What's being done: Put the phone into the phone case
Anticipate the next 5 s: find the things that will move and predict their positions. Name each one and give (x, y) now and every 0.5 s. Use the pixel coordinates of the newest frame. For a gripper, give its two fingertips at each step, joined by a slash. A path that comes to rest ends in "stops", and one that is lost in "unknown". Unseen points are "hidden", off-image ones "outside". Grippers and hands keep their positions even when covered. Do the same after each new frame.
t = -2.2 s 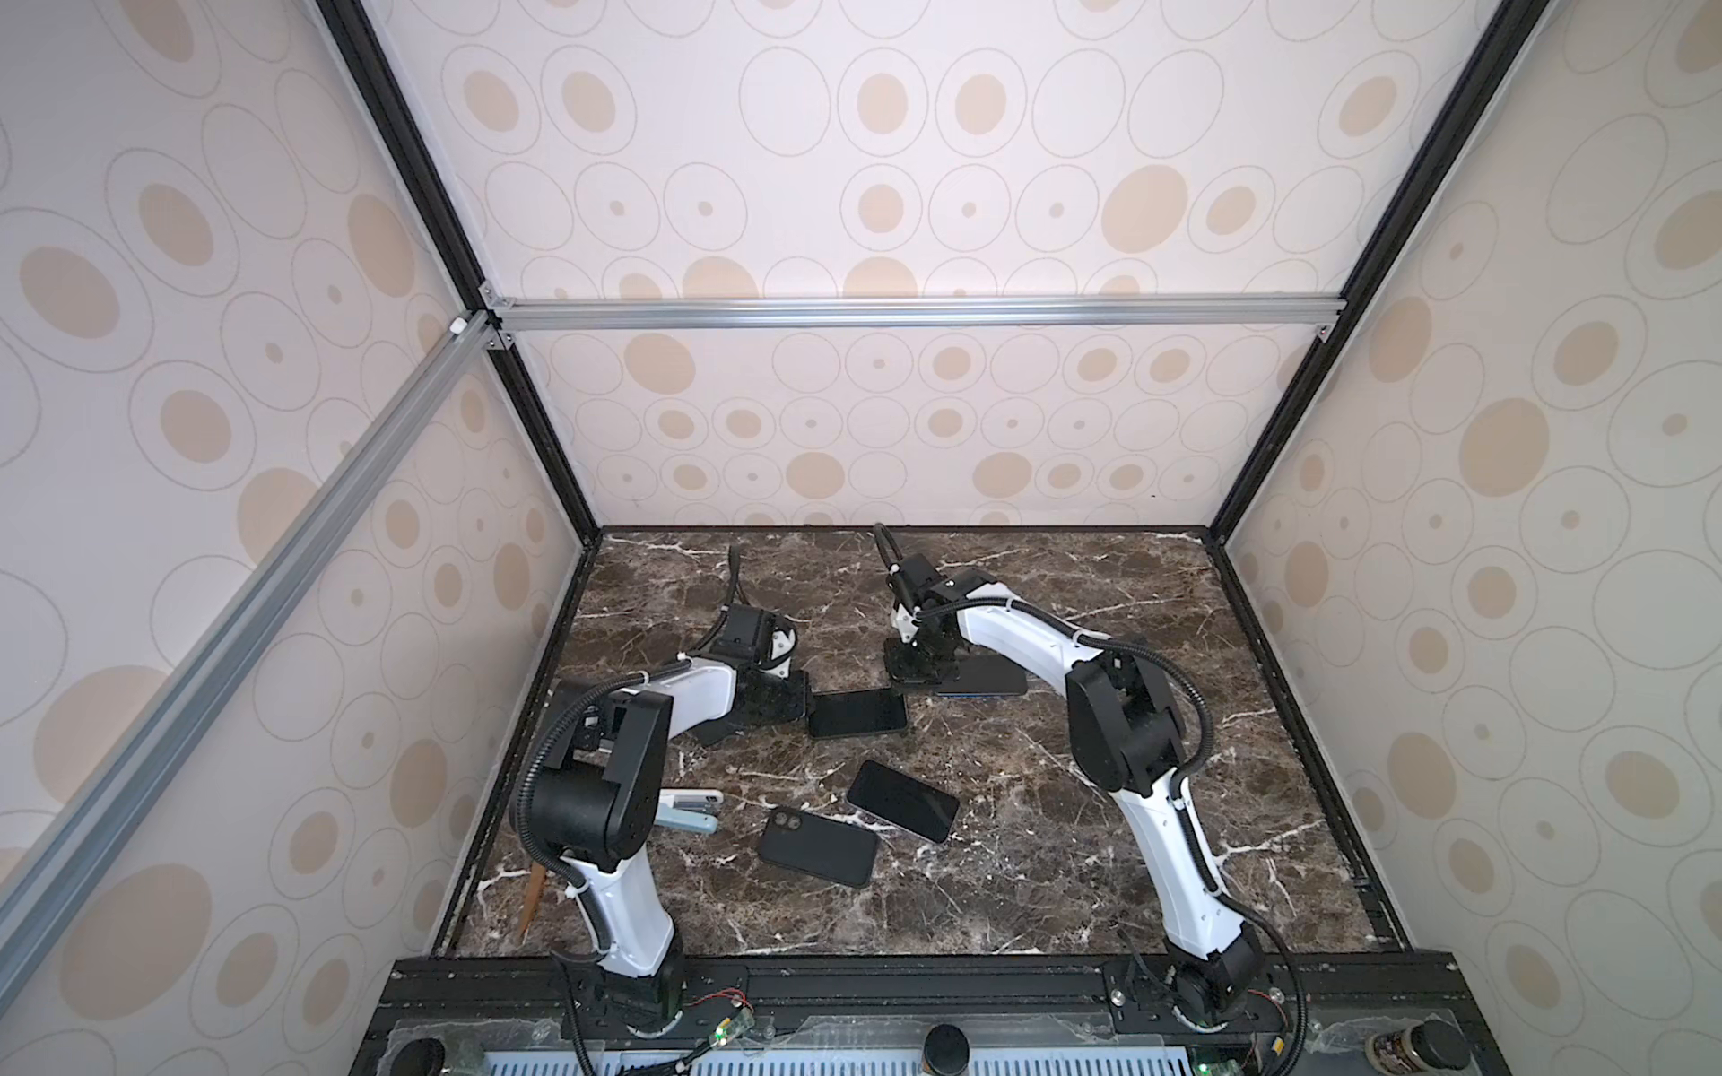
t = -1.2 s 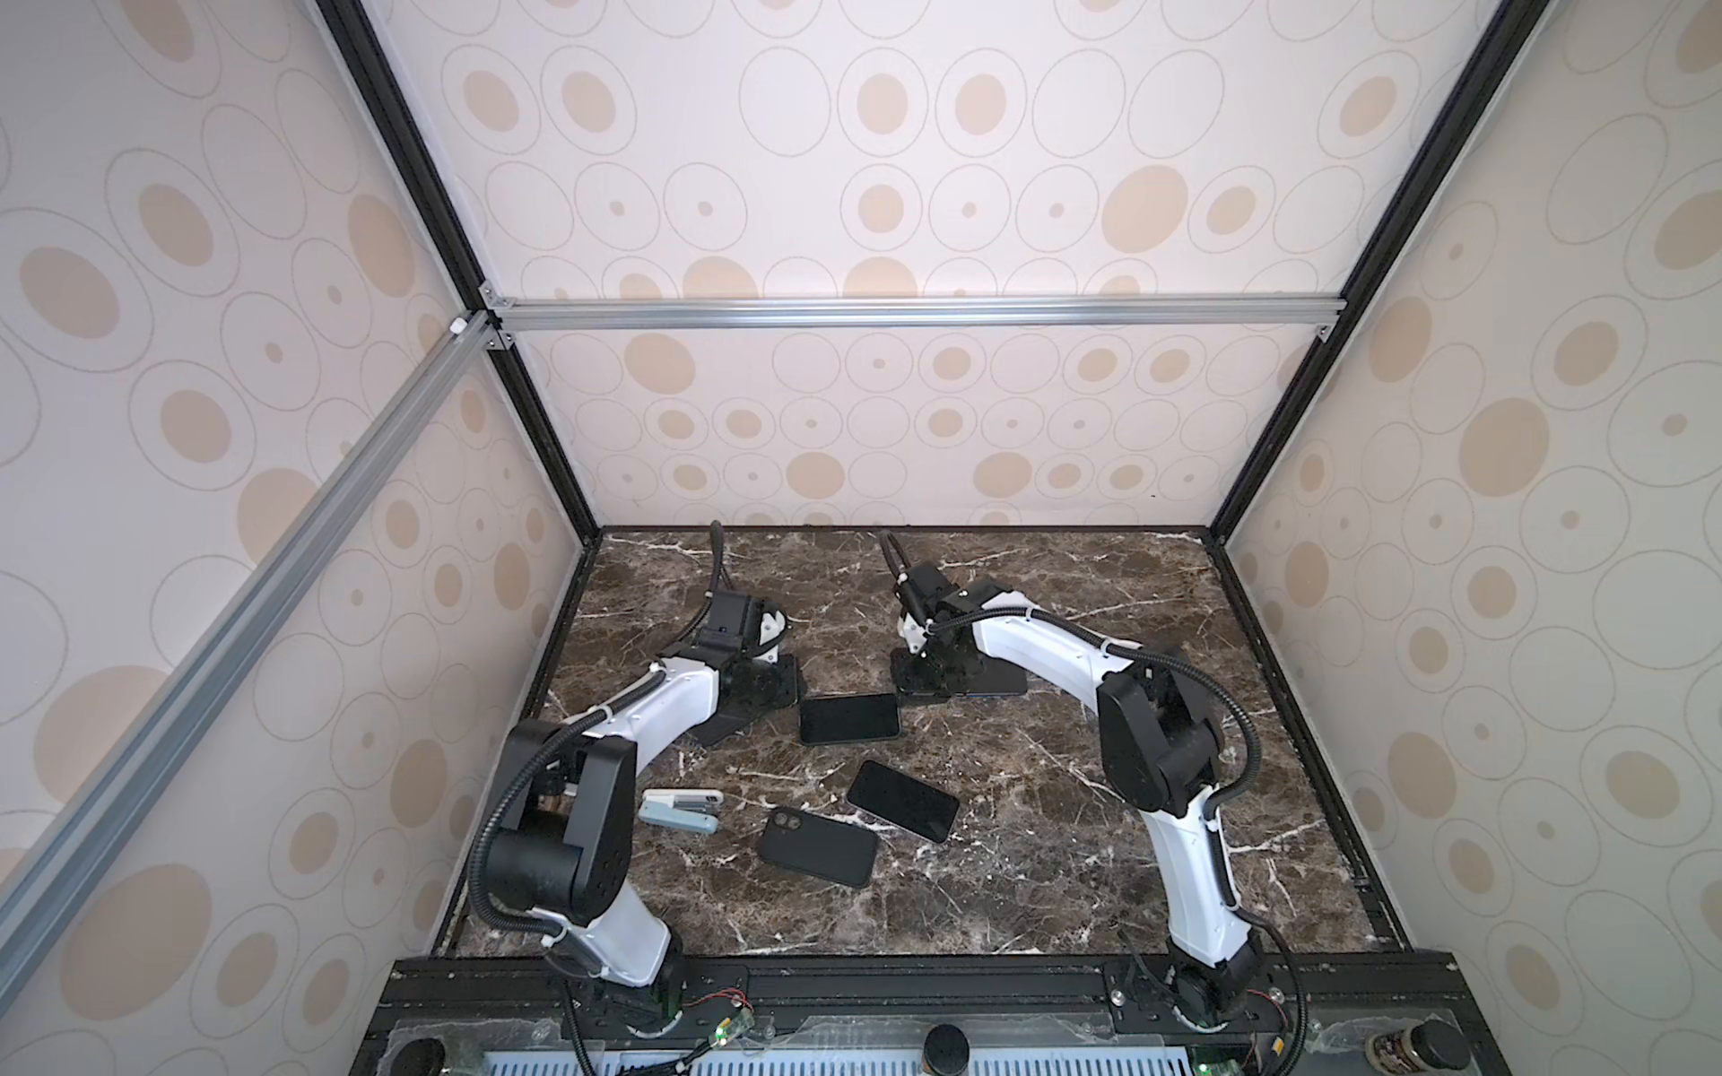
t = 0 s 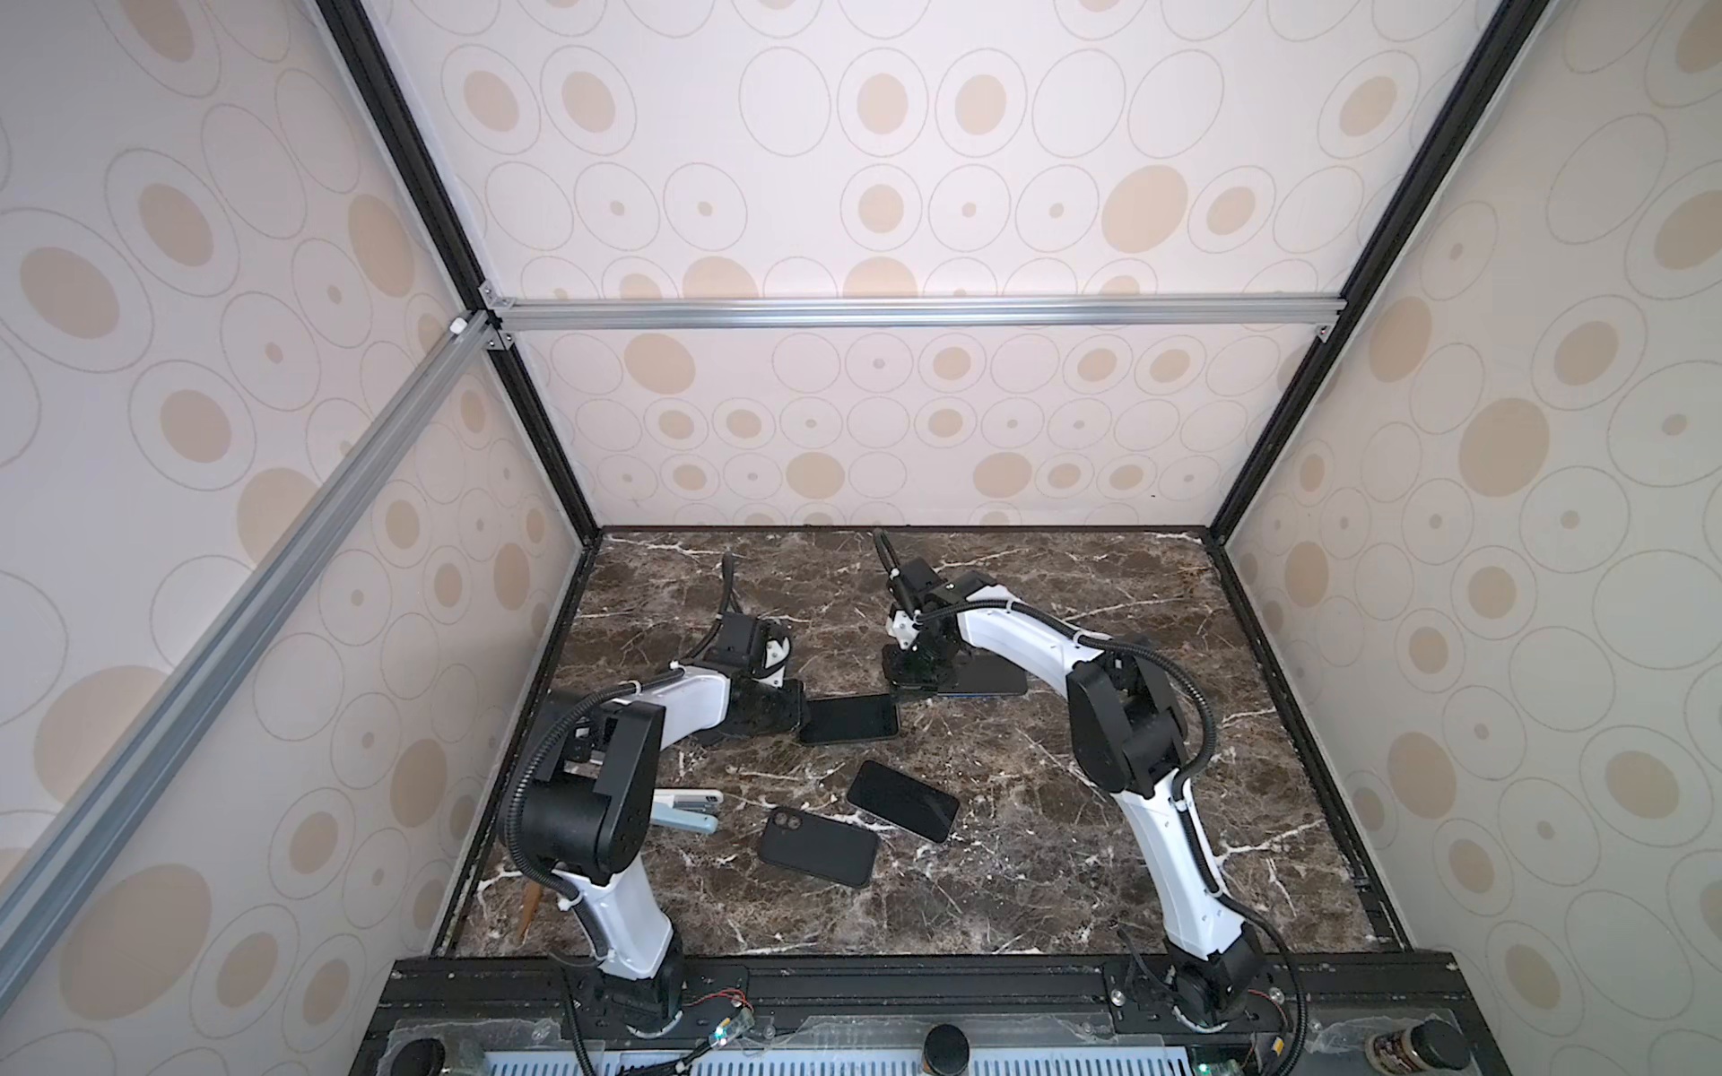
right gripper: (893, 697)/(891, 689) (892, 694)/(889, 686) (890, 691)/(887, 683) (885, 686)/(883, 678) (878, 700)/(875, 692) (901, 712)/(899, 704) (914, 715)/(912, 707) (921, 727)/(918, 719) stops

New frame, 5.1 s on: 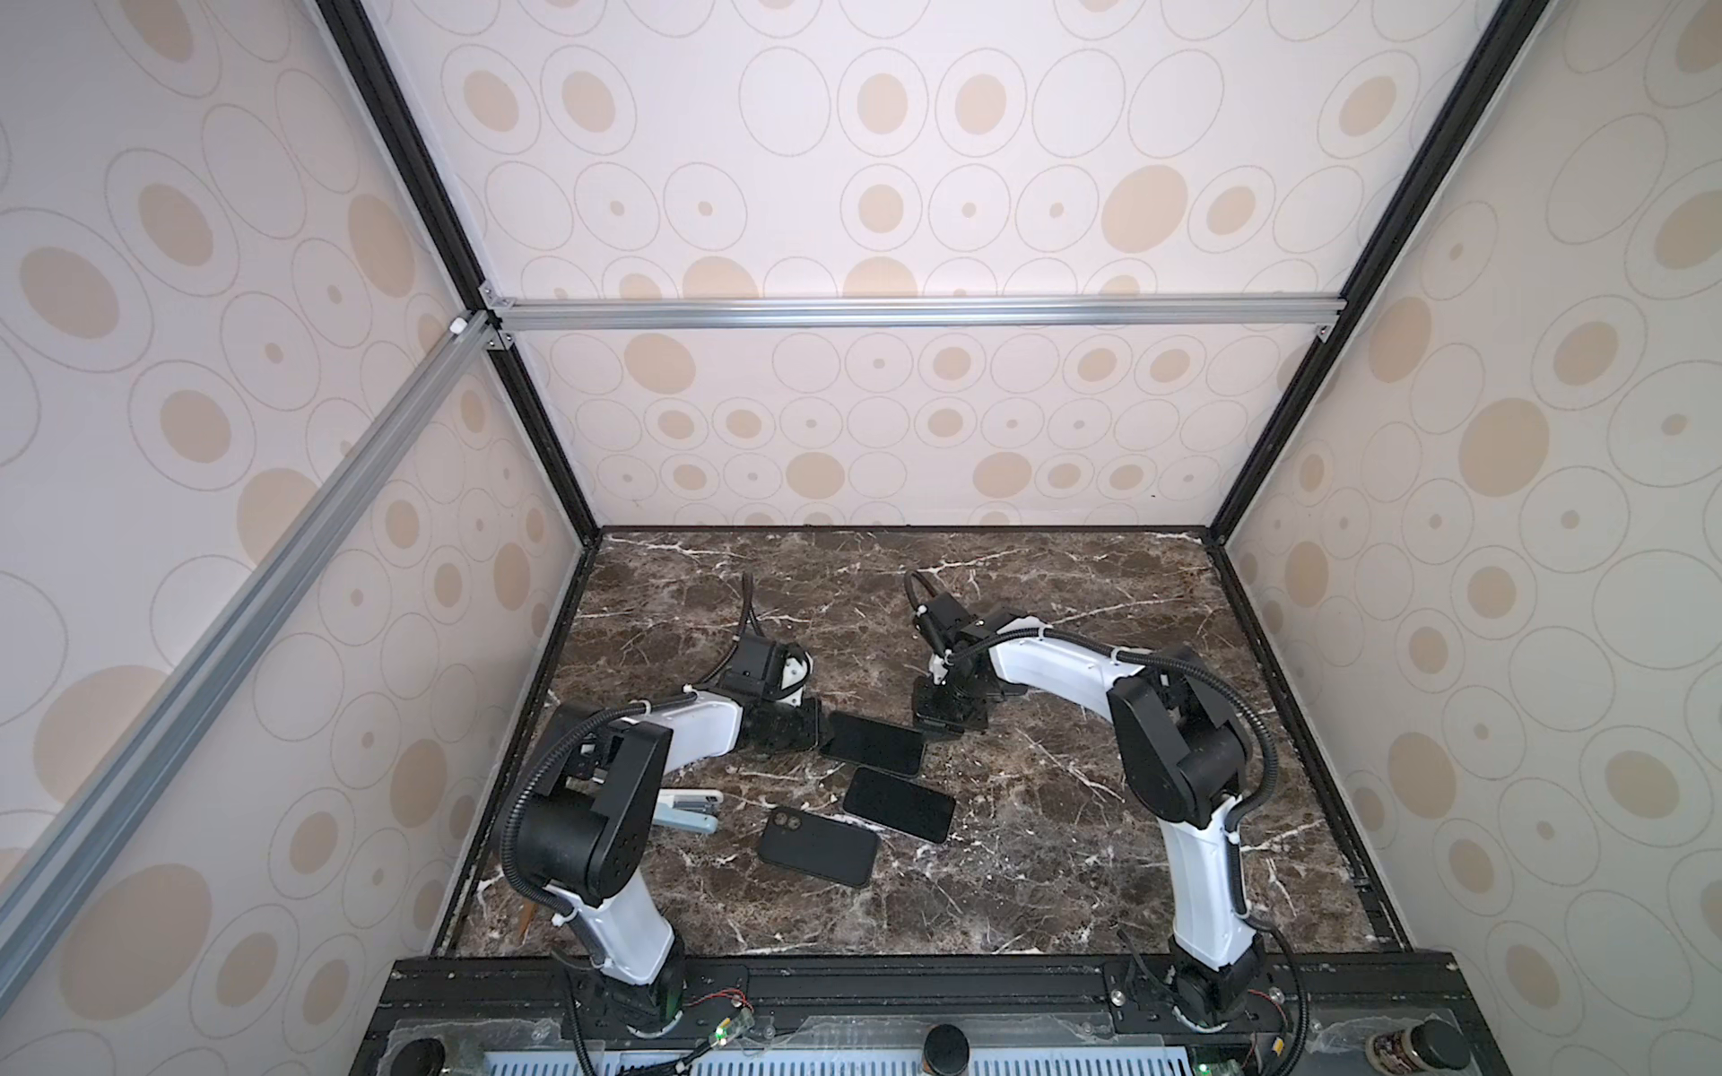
black phone in case: (872, 742) (869, 742) (869, 742) (869, 742) (869, 742) (863, 752) (861, 756) (861, 754) (861, 753) (865, 750) (890, 680)
left gripper: (818, 737)/(821, 729) (824, 703)/(826, 695) (789, 718)/(790, 708) (755, 732)/(753, 722) (753, 734)/(750, 724) (753, 734)/(751, 724) (753, 734)/(751, 724) (753, 734)/(751, 724) (753, 734)/(751, 724) (755, 733)/(752, 722) (763, 719)/(761, 708)
right gripper: (923, 729)/(920, 721) (869, 733)/(869, 716) (864, 746)/(870, 719) (859, 759)/(872, 723) (863, 747)/(876, 714) (854, 767)/(869, 728) (850, 776)/(865, 733) (849, 776)/(862, 730) (849, 775)/(863, 729) (852, 769)/(869, 727) (876, 695)/(902, 663)

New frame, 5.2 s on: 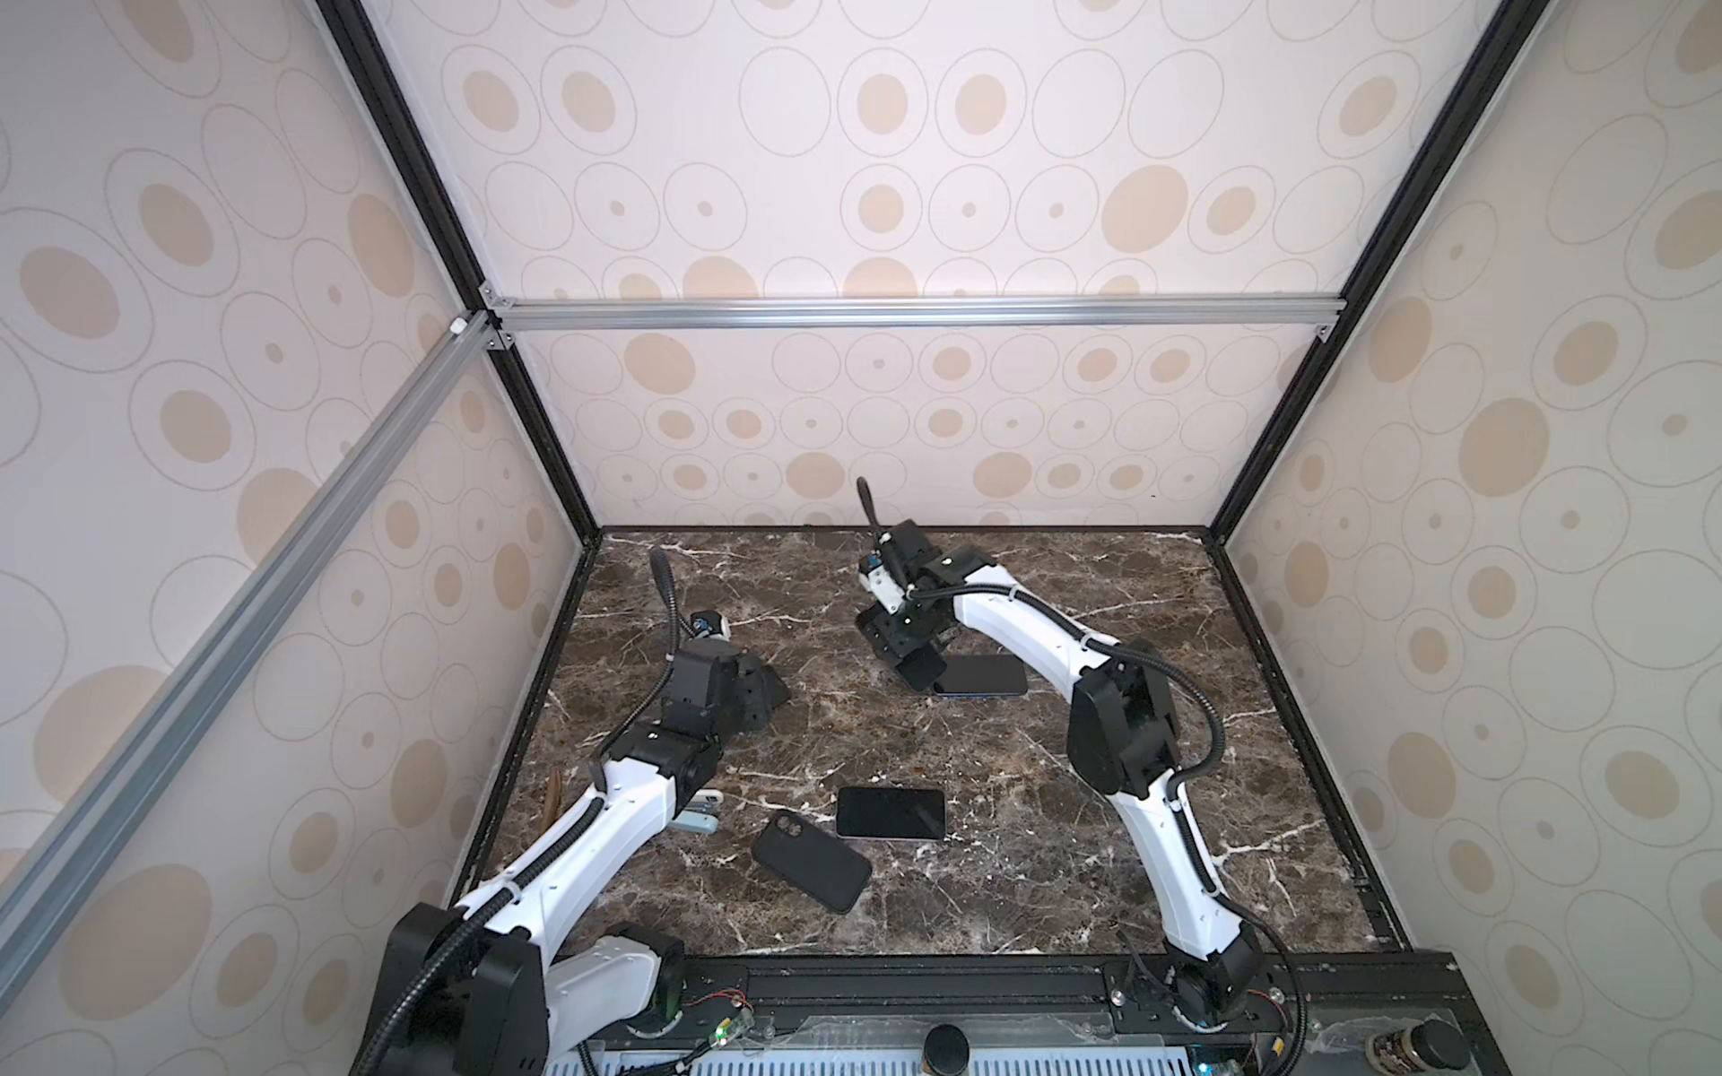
black phone in case: (901, 646) (1098, 616) (1119, 643) stops
left gripper: (767, 713)/(764, 702) (805, 667)/(802, 656) (818, 662)/(818, 651) (823, 667)/(823, 656) (813, 656)/(813, 646) (788, 683)/(786, 672) (778, 744)/(776, 733) (778, 760)/(775, 750) stops
right gripper: (888, 659)/(917, 632) (1076, 613)/(1119, 608) (1095, 632)/(1141, 627) (1084, 632)/(1149, 627) (1063, 621)/(1122, 616) (955, 678)/(990, 654) (925, 827)/(932, 780) (923, 839)/(926, 786) (920, 842)/(923, 788) (918, 846)/(921, 795) (926, 843)/(937, 795)

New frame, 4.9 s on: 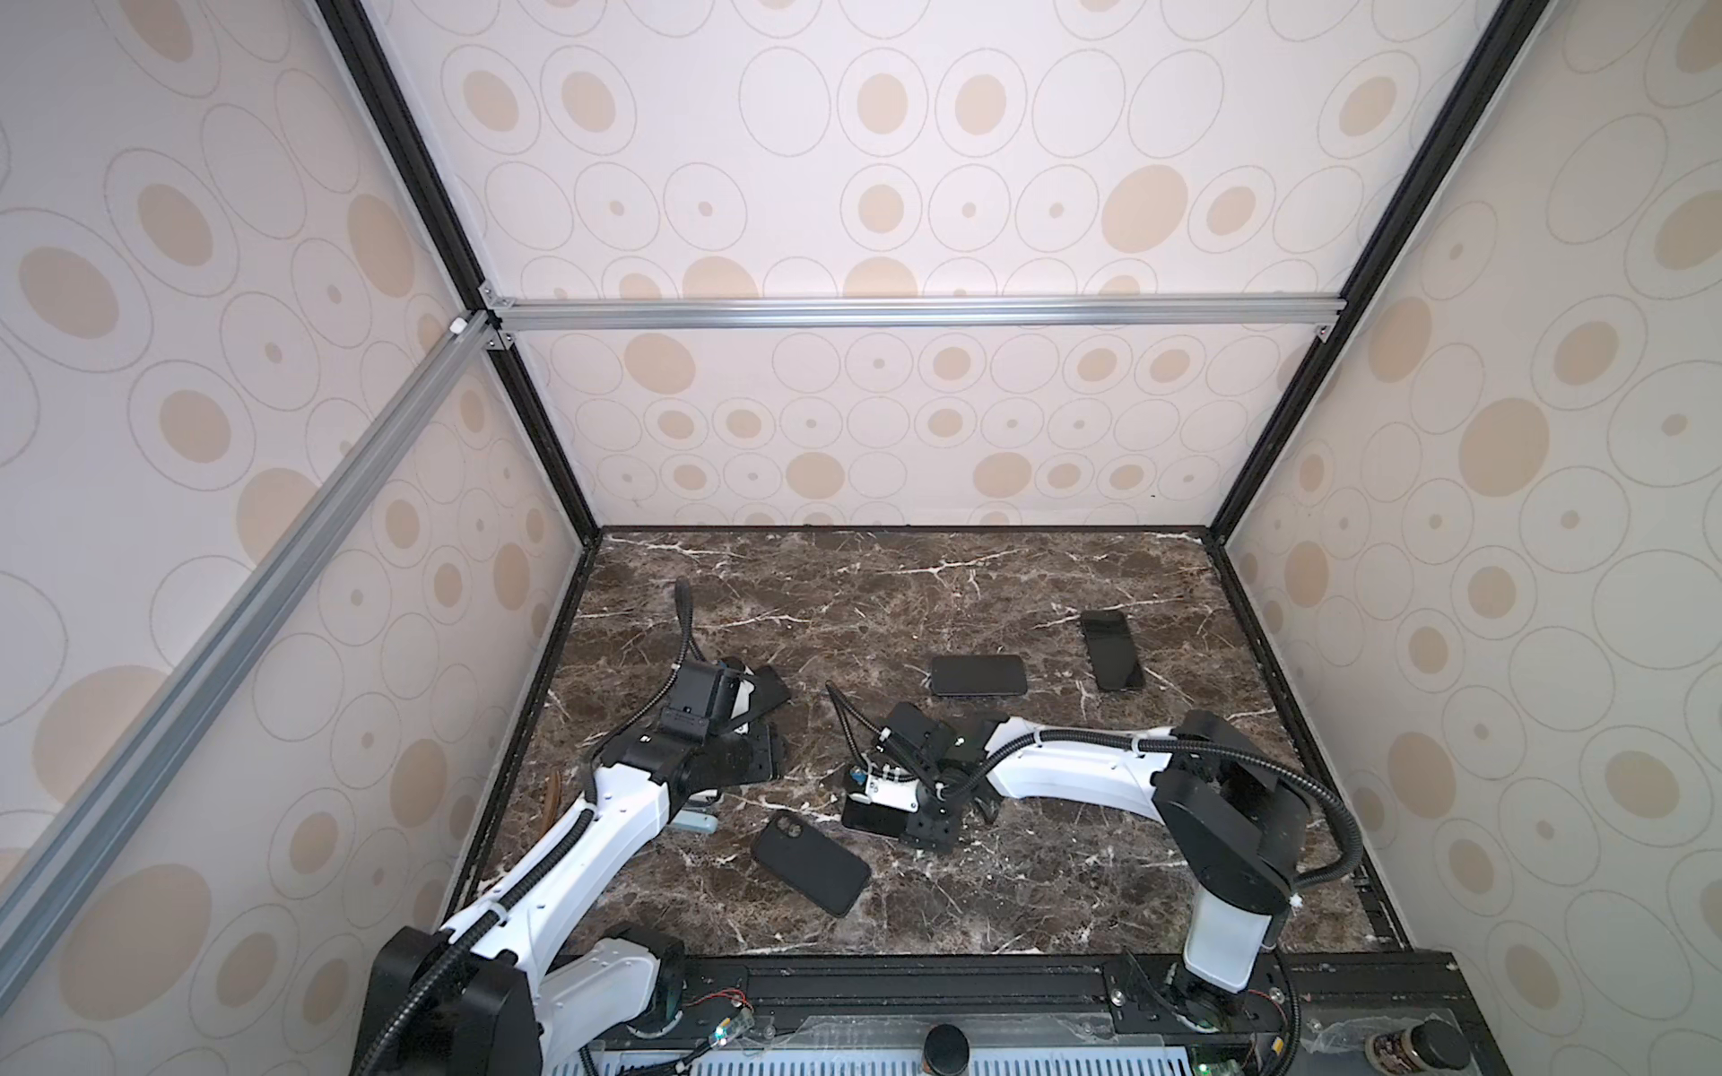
black phone: (896, 815) (903, 772) (888, 743) (895, 733) (897, 681) (898, 622) (906, 581) (934, 590) (960, 612) (966, 656) (973, 689)
left gripper: (783, 764)/(780, 753) (821, 745)/(818, 729) (856, 731)/(854, 708) (868, 727)/(865, 705) (867, 677)/(864, 665) (865, 620)/(861, 620) (867, 578)/(861, 586) (868, 572)/(864, 586) (852, 602)/(853, 620) (857, 753)/(862, 745) (863, 865)/(872, 838)
right gripper: (926, 847)/(936, 799) (930, 814)/(939, 770) (910, 782)/(920, 743) (909, 768)/(922, 735) (917, 706)/(928, 682) (925, 635)/(934, 622) (937, 587)/(945, 581) (960, 600)/(968, 593) (982, 624)/(990, 616) (993, 666)/(999, 658) (1001, 697)/(1006, 689)

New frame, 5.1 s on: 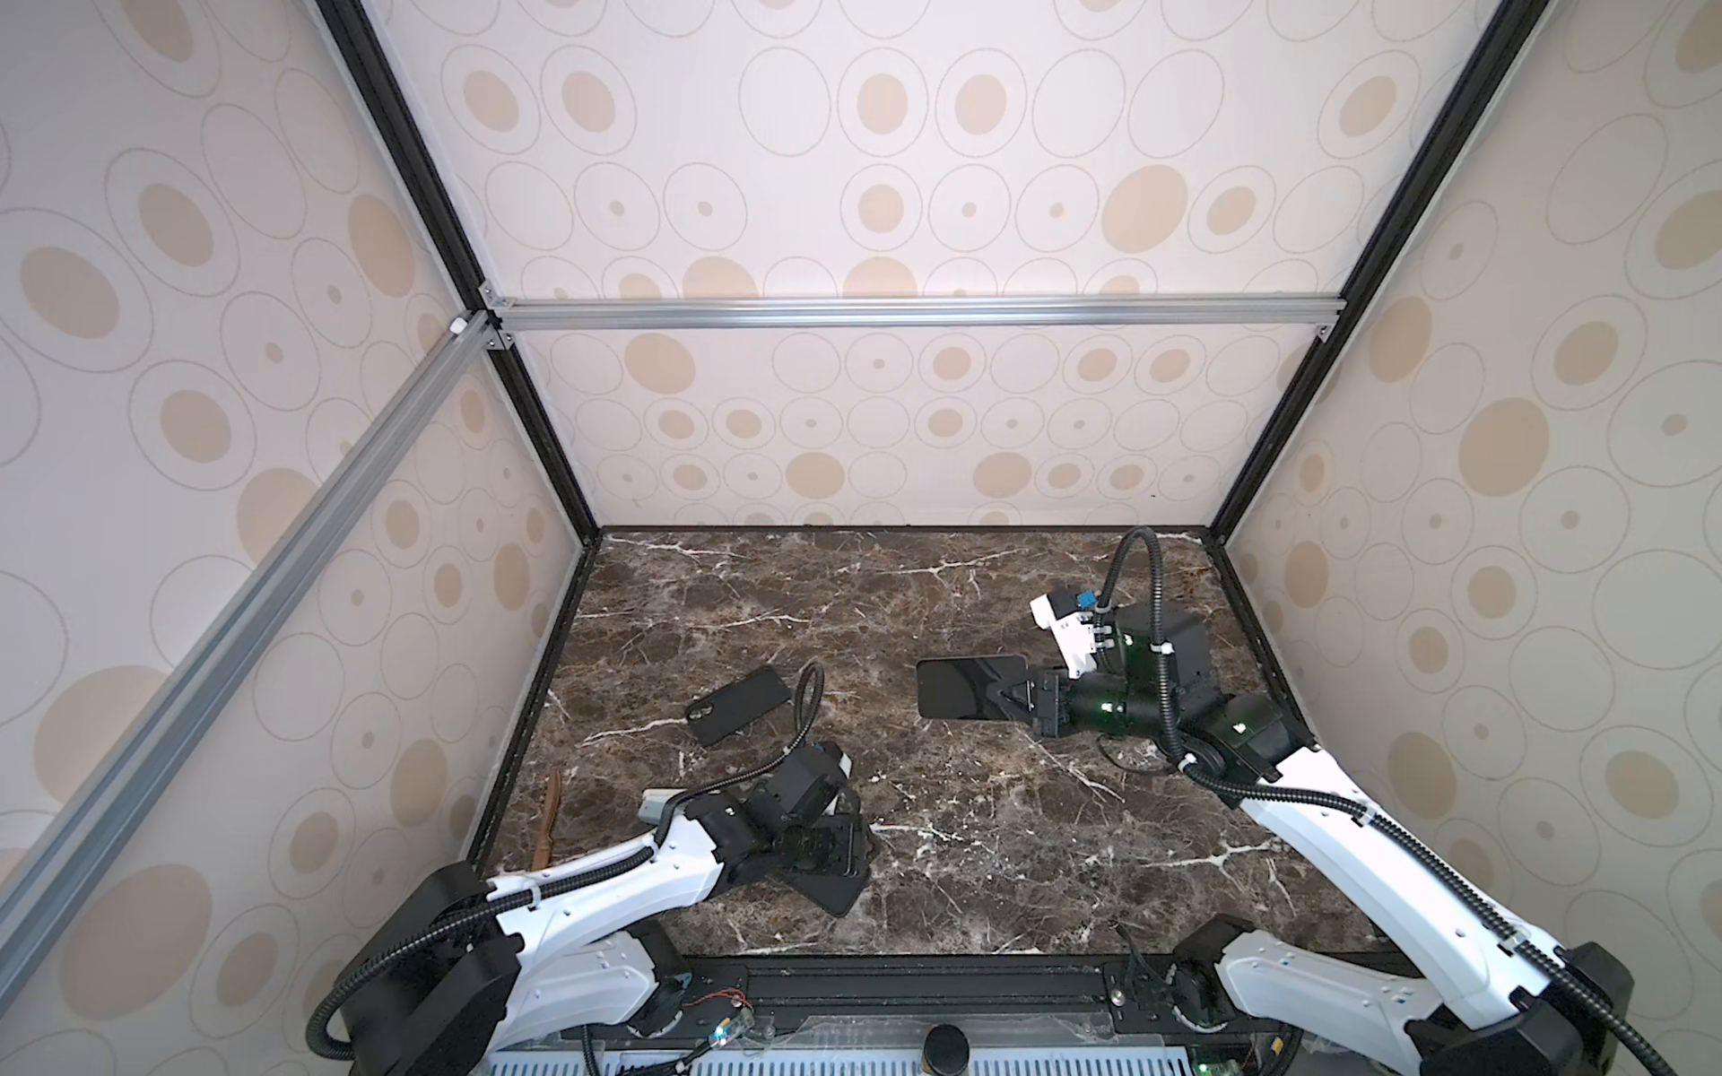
black phone: (974, 689) (975, 690) (975, 690) (1007, 679) (1055, 664) (974, 740) (930, 776) (929, 767) (935, 779) (926, 794) (923, 799)
black phone case: (810, 863) (818, 865) (843, 861) (902, 808) (909, 796) (909, 798) (911, 795) (914, 786) (933, 800) stops
left gripper: (864, 866)/(874, 839) (883, 875)/(896, 855) (917, 874)/(932, 855) (965, 814)/(975, 796) (950, 773)/(957, 757) (887, 778)/(891, 763) (862, 785)/(865, 772) (881, 795)/(884, 784) (892, 788)/(895, 777) (885, 786)/(888, 775) (869, 807)/(872, 796)
right gripper: (1001, 697)/(1006, 689) (1001, 699)/(1006, 691) (998, 698)/(1004, 690) (1025, 688)/(1030, 680) (1067, 674)/(1072, 666) (994, 747)/(996, 737) (954, 782)/(954, 771) (953, 775)/(953, 764) (962, 772)/(957, 761) (951, 790)/(947, 777) (947, 796)/(944, 783)

